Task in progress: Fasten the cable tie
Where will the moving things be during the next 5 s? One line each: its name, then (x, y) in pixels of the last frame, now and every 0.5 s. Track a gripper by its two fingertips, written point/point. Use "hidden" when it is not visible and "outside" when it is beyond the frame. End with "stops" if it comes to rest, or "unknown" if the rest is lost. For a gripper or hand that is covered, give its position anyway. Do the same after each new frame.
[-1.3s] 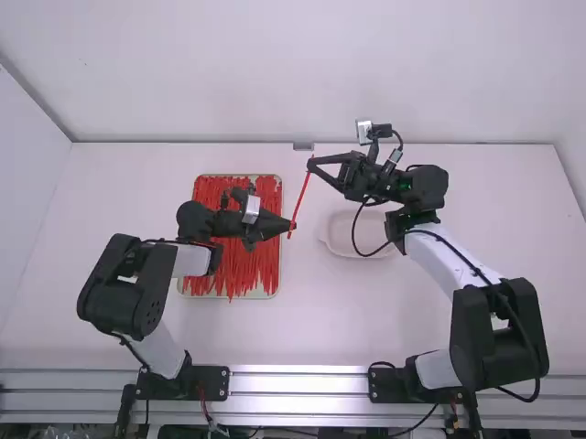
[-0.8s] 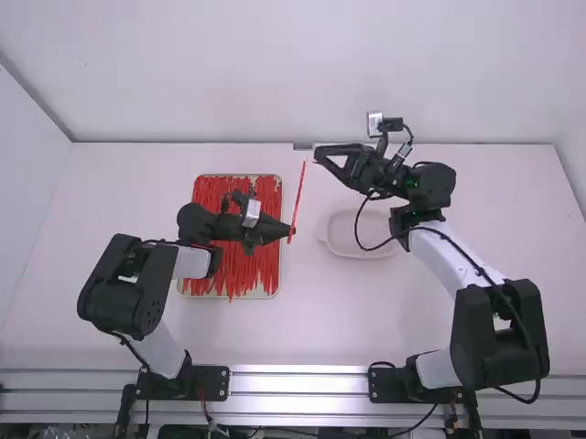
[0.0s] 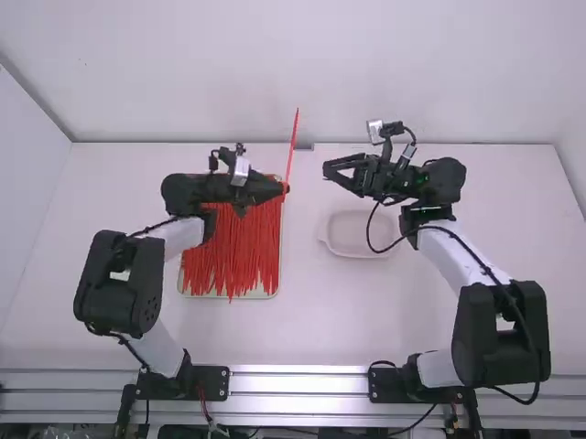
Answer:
red cable tie: (290, 159) (299, 158) (304, 155) (313, 156) (333, 166) (350, 179) (357, 193) (361, 205) (366, 207) (367, 211) (367, 214)
robot's left gripper: (288, 188)/(288, 188) (298, 187)/(298, 187) (302, 189)/(302, 189) (295, 163)/(291, 198) (257, 163)/(257, 168) (258, 196)/(263, 189) (248, 219)/(263, 211) (244, 229)/(261, 224) (239, 227)/(259, 224) stops
robot's right gripper: (324, 171)/(323, 166) (301, 174)/(302, 168) (294, 170)/(294, 169) (296, 176)/(296, 176) (325, 181)/(325, 181) (341, 190)/(341, 190) (351, 201)/(351, 201) (354, 215)/(354, 215) (358, 214)/(358, 214) (363, 221)/(363, 221) (363, 220)/(363, 220)

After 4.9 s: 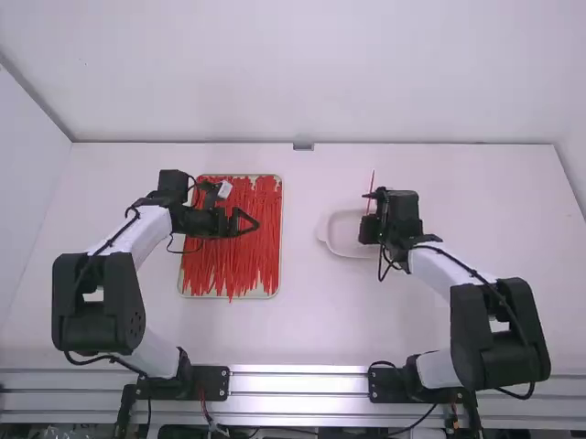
red cable tie: (367, 214) (367, 213) (363, 218) (355, 227) stops
robot's left gripper: (239, 229)/(259, 226) (239, 229)/(259, 226) (239, 229)/(259, 226) (238, 229)/(258, 226) (227, 221)/(252, 221) (217, 217)/(245, 218) (219, 214)/(245, 219) (200, 216)/(218, 219) (195, 253)/(199, 254) (197, 262)/(197, 262) (192, 254)/(192, 254)
robot's right gripper: (363, 221)/(363, 221) (364, 219)/(364, 219) (362, 219)/(367, 219) (349, 221)/(382, 222) (354, 209)/(390, 209) (359, 208)/(396, 209) (399, 200)/(432, 202) (406, 234)/(425, 235) (407, 268)/(411, 269) (416, 256)/(416, 256) (421, 251)/(421, 251)

